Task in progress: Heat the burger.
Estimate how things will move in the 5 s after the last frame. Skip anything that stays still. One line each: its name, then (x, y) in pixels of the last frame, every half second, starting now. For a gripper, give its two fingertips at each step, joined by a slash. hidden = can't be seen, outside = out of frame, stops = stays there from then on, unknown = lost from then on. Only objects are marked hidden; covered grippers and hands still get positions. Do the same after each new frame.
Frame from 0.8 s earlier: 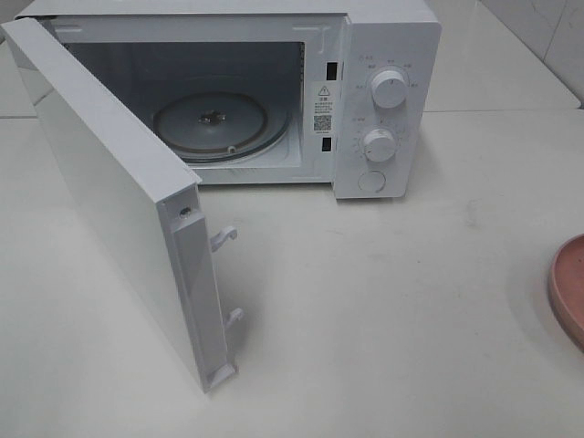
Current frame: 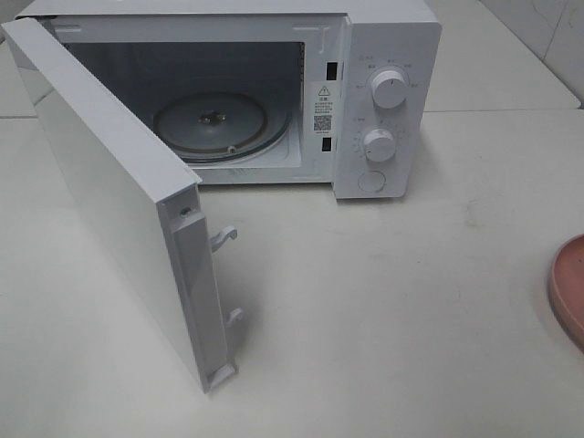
white microwave door: (128, 196) (128, 196) (128, 196) (128, 196) (128, 196) (128, 196) (128, 196) (129, 196) (134, 192) (171, 155) (187, 125)
black robot gripper: outside outside outside outside outside outside outside (21, 165)/(20, 235) (84, 190)/(95, 250) (151, 166)/(177, 215) (196, 129)/(242, 165)

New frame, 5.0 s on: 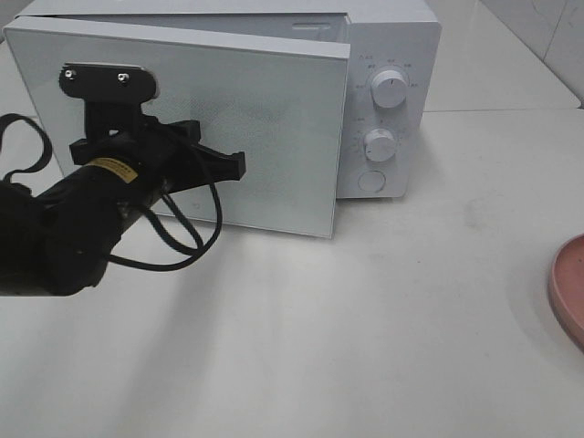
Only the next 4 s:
white microwave door: (187, 125) (185, 113) stops
black robot gripper: (196, 129)/(242, 165) (246, 112)/(296, 141) (271, 117)/(320, 144) (285, 149)/(329, 180) (269, 180)/(287, 221) (160, 169)/(172, 226) (62, 159)/(71, 226) outside outside

